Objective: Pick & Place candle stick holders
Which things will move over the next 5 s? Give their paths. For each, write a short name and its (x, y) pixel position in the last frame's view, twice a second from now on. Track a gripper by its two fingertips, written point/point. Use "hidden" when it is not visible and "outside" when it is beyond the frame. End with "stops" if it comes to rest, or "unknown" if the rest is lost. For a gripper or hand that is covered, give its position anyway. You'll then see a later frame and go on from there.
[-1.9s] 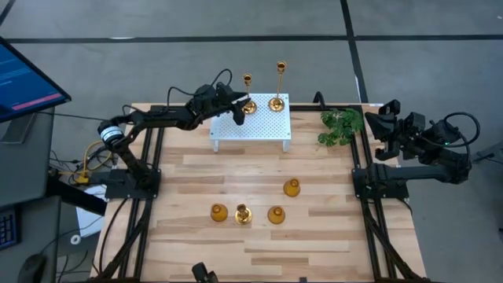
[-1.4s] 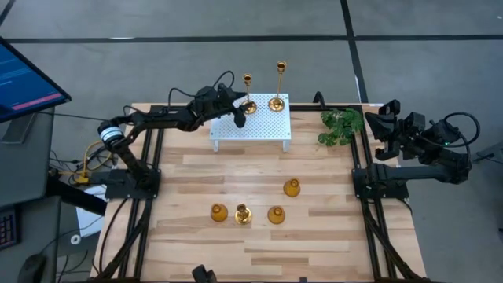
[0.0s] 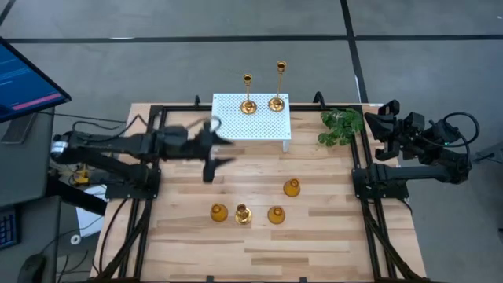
robot's left gripper: (228, 141)/(228, 155) (223, 180)/(222, 197) (223, 185)/(223, 201) (230, 197)/(228, 213) (227, 192)/(225, 208) (227, 192)/(225, 209) (227, 191)/(226, 208) (231, 197)/(229, 213) (241, 203)/(239, 219) (248, 206)/(247, 220) (249, 207)/(247, 218)
robot's right gripper: (366, 114)/(366, 114) (366, 114)/(366, 114) (366, 114)/(366, 114) (366, 114)/(366, 114) (366, 114)/(366, 114) (366, 114)/(366, 114) (366, 114)/(366, 114) (366, 114)/(366, 114) (368, 113)/(368, 113) (368, 113)/(368, 113) (377, 108)/(377, 108)

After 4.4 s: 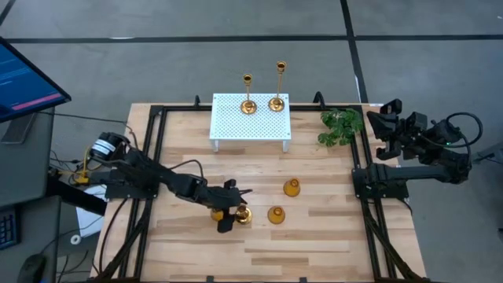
short gold candlestick: (243, 214) (243, 214) (243, 213) (245, 210) (249, 176) (234, 124) (222, 98) stops
robot's left gripper: (248, 206)/(247, 220) (249, 207)/(247, 218) (248, 209)/(247, 215) (251, 208)/(251, 209) (248, 167)/(248, 168) (226, 111)/(228, 113) (218, 88)/(219, 89) (223, 88)/(224, 89) (226, 88)/(227, 89) stops
robot's right gripper: (368, 113)/(368, 113) (375, 109)/(375, 109) (378, 108)/(378, 108) stops

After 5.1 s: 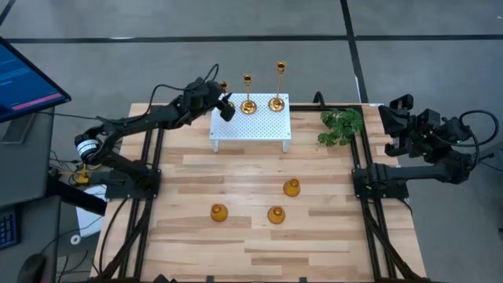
robot's left gripper: (224, 85)/(230, 90) (222, 81)/(232, 90) (214, 74)/(228, 87) (207, 83)/(221, 98) (216, 113)/(225, 130) (215, 160)/(218, 178) (204, 187)/(207, 204) (202, 195)/(205, 211) (208, 198)/(209, 215) (217, 205)/(217, 223) (223, 200)/(224, 217)

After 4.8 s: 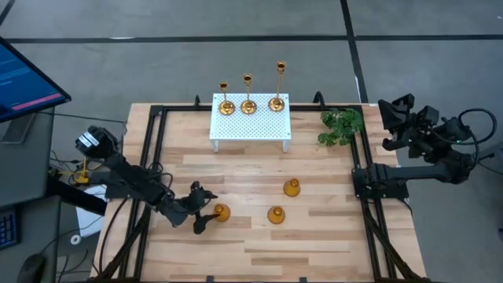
amber glass candle holder: (222, 212) (224, 208) (225, 205) (226, 201) (228, 195) (232, 175) (235, 155) (233, 137) (227, 121) stops
robot's left gripper: (220, 199)/(222, 217) (224, 199)/(225, 213) (227, 198)/(227, 207) (227, 195)/(228, 202) (225, 187)/(226, 193) (225, 173)/(227, 179) (227, 148)/(230, 154) (222, 121)/(228, 125) (220, 111)/(226, 114) stops

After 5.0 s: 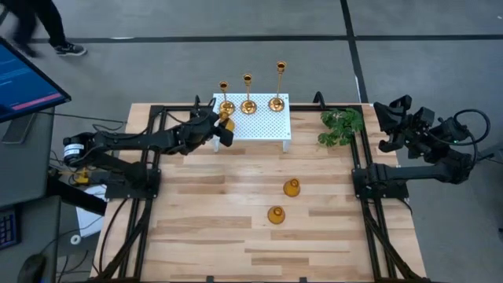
amber glass candle holder: (292, 187) (292, 187) (292, 187) (292, 187) (292, 187) (292, 187) (292, 187) (292, 187) (292, 189) (289, 178) (285, 164)
robot's left gripper: (221, 113)/(227, 116) (221, 113)/(229, 118) (215, 107)/(227, 117) (203, 108)/(213, 119) (200, 112)/(209, 125) (199, 110)/(208, 123) stops
robot's right gripper: (375, 104)/(375, 104) (375, 104)/(375, 104) (373, 105)/(373, 105) (323, 136)/(325, 131) (306, 189)/(307, 177) (300, 193)/(302, 181) (296, 195)/(298, 180) (287, 195)/(289, 180) (287, 192)/(288, 183) (287, 190)/(287, 184) (281, 165)/(282, 158)

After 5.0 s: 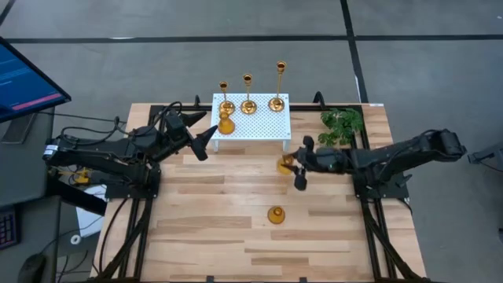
amber glass candle holder: (285, 164) (272, 134) (251, 127) (250, 122) (246, 124) (247, 123) (248, 123) (248, 122) stops
robot's right gripper: (281, 165)/(282, 158) (266, 134)/(268, 126) (245, 125)/(247, 118) (243, 120)/(245, 112) (239, 122)/(242, 114) (240, 123)/(242, 113) (241, 121)/(245, 108) (242, 121)/(247, 107) (264, 127)/(267, 113) (295, 182)/(296, 168) (291, 211)/(293, 197)

